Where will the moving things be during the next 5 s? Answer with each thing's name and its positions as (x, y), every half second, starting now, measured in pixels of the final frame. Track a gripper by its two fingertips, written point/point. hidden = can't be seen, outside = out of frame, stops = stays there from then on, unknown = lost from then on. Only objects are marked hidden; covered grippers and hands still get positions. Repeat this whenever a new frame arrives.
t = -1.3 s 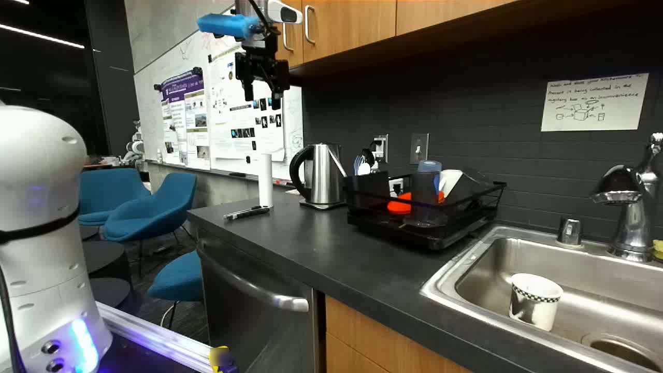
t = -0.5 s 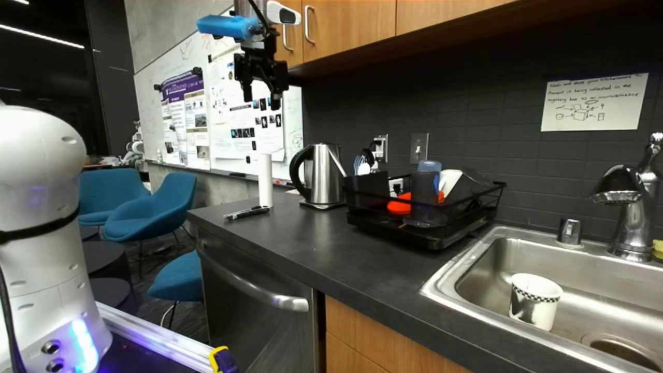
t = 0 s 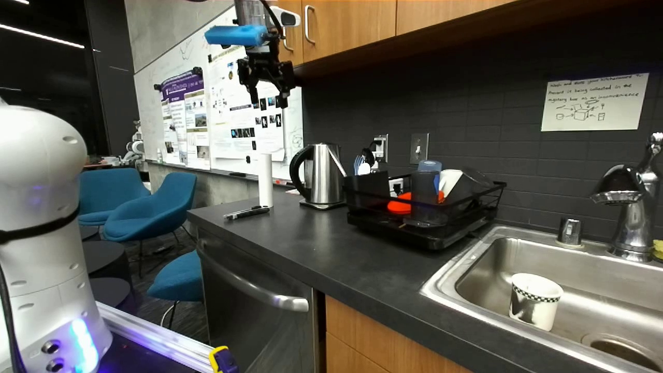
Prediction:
gripper: (284, 109)/(257, 106) (301, 110)/(272, 111) (324, 110)/(296, 113) (341, 118)/(314, 121) (353, 129)/(327, 132) (359, 132)/(332, 133) (359, 133)/(333, 134) (360, 133)/(333, 134) (356, 137)/(330, 138) (353, 140)/(329, 142) (364, 138)/(340, 142)

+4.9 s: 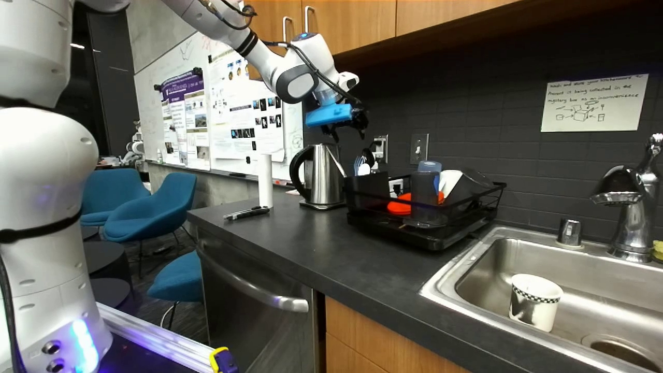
gripper: (362, 138)/(339, 142) (376, 138)/(352, 143) (383, 143)/(359, 149) (378, 149)/(354, 154) (373, 152)/(350, 156) (373, 154)/(353, 157) (367, 156)/(361, 157) (367, 155)/(362, 156) (374, 149)/(357, 152) (372, 148)/(349, 150) (367, 149)/(344, 149)

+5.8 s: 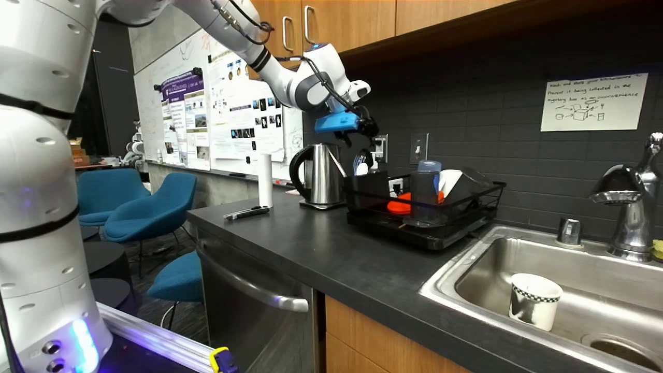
gripper: (373, 145)/(351, 146) (377, 146)/(354, 148) (380, 146)/(358, 149) (379, 151)/(358, 155) (375, 154)/(365, 156) (370, 156)/(370, 156) (372, 158)/(368, 159) (376, 158)/(360, 160) stops

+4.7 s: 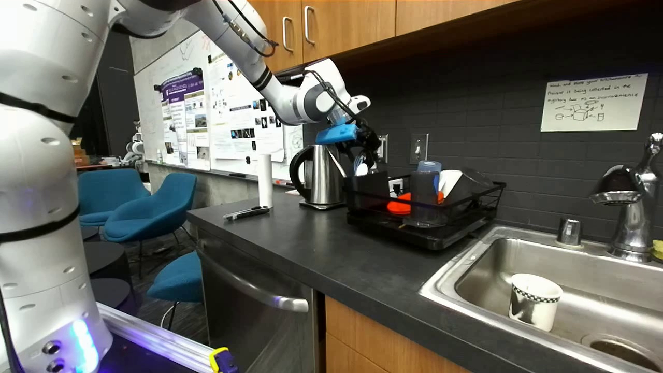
gripper: (376, 158)/(354, 161) (377, 159)/(356, 161) (374, 160)/(365, 161) (371, 160)/(371, 160) (374, 160)/(369, 160) (380, 157)/(364, 160) (377, 159)/(356, 162) (375, 160)/(354, 162) (373, 161)/(361, 162) (372, 164)/(366, 165) (372, 163)/(366, 164)

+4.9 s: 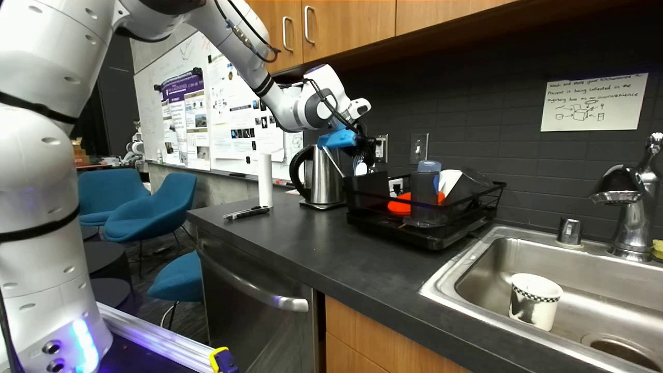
purple spray bottle: (358, 183) (357, 180) (353, 178) (345, 179) (331, 182) (312, 183) (293, 184) (281, 187) (274, 191) (266, 195) (265, 196)
gripper: (372, 164)/(366, 164) (368, 158)/(362, 158) (361, 154)/(355, 155) (350, 156)/(343, 156) (337, 158)/(330, 157) (318, 162)/(310, 161) (299, 162)/(292, 160) (286, 166)/(278, 164) (277, 172)/(269, 171) (273, 173)/(264, 172) (275, 175)/(254, 173)

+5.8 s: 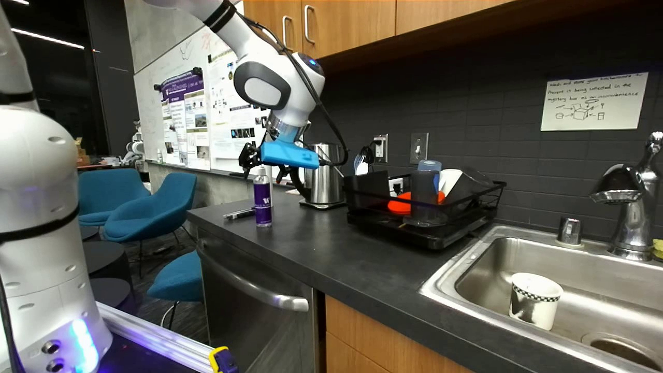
purple spray bottle: (263, 198) (263, 198) (263, 198) (263, 198) (264, 198) (265, 197) (264, 193) (252, 194) (230, 185) (208, 176) (185, 167)
gripper: (276, 182)/(246, 178) (273, 185)/(244, 180) (273, 190)/(245, 185) (273, 190)/(249, 186) (270, 190)/(255, 188) (272, 190)/(256, 188) (272, 187)/(255, 183) (261, 188)/(242, 183) (241, 181)/(220, 175) (214, 175)/(193, 168) (196, 163)/(177, 156)

